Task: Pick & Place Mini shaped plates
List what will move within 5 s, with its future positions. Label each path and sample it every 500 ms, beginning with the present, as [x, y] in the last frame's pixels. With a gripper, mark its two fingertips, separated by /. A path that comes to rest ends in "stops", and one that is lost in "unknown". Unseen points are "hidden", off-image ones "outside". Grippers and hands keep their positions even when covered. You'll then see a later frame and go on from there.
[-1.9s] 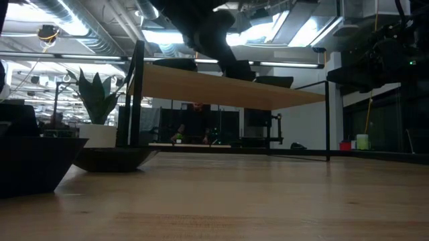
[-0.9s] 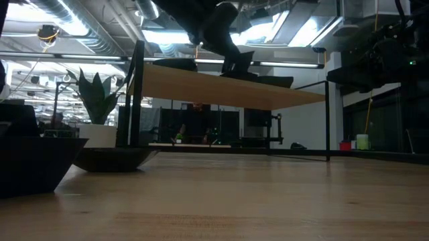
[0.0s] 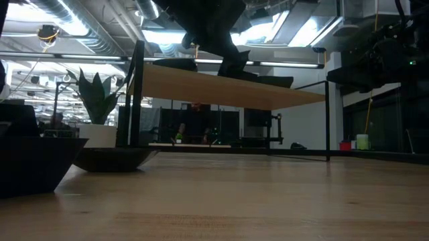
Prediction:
robot's left gripper: [239, 59]/[239, 59] [237, 59]/[240, 59] [236, 59]/[241, 59] [247, 34]/[249, 34] [191, 35]/[187, 30] [49, 48]/[32, 35] outside outside outside outside outside

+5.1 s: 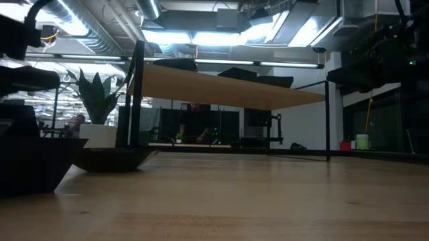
black square mini plate: [7, 131] [7, 131] [14, 108] [62, 41] hidden hidden hidden [241, 3] [241, 8] [239, 40] [236, 54]
robot's left gripper: outside outside outside [11, 20]/[10, 20] outside outside outside outside [242, 5]/[242, 5] [236, 46]/[236, 46] [231, 56]/[231, 56]

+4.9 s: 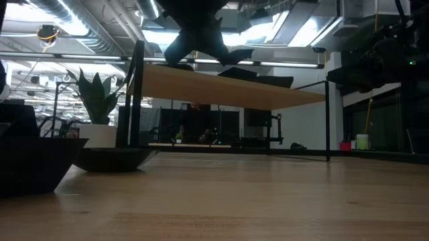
black square mini plate: [236, 57] [237, 37] [236, 35] [236, 50] [236, 59] [237, 63] [239, 68] [240, 71] stops
robot's left gripper: [230, 60]/[230, 60] [233, 40]/[233, 40] [230, 38]/[230, 38] [240, 43]/[240, 43] [239, 57]/[239, 57] [237, 58]/[240, 57] [237, 60]/[241, 58] [251, 48]/[255, 46] [258, 65]/[260, 63] [260, 56]/[263, 56] [243, 72]/[246, 72]

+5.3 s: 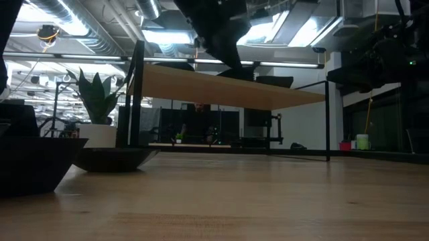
black square mini plate: [239, 72] [239, 72] [239, 72] [238, 72] [235, 72] [234, 72] [232, 72] [230, 73] stops
robot's left gripper: [239, 68]/[241, 69] [241, 52]/[243, 52] [233, 65]/[235, 65] [230, 76]/[232, 76] [228, 75]/[230, 75] [228, 60]/[229, 60] [240, 58]/[242, 58] [230, 73]/[232, 72] [225, 70]/[227, 70] [231, 57]/[233, 56] [233, 23]/[234, 22]

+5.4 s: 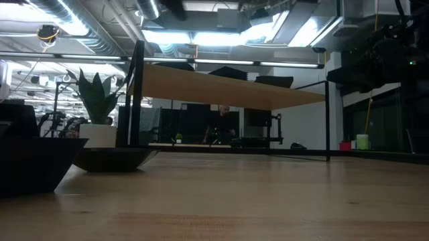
black square mini plate: [12, 130] [12, 130] [12, 130] [12, 130] [12, 130] [12, 130] [11, 130] [14, 127] [32, 85] [120, 34] [227, 7]
robot's left gripper: [186, 20]/[184, 18] [77, 35]/[67, 31] outside outside outside outside outside outside outside outside outside

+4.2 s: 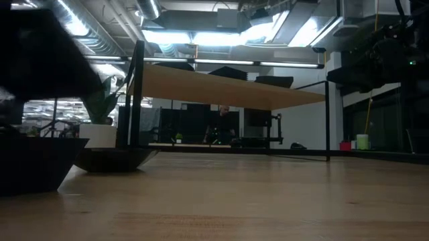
black square mini plate: [43, 58] [172, 19] [235, 15] [249, 31] [237, 40] [224, 57] [221, 66] [224, 69] stops
robot's left gripper: outside outside [252, 4]/[252, 4] [249, 31]/[249, 31] [246, 42]/[246, 42] [230, 61]/[230, 61] [229, 62]/[230, 62] [226, 62]/[232, 62] [243, 54]/[251, 53] [252, 47]/[259, 46] [256, 36]/[261, 34]

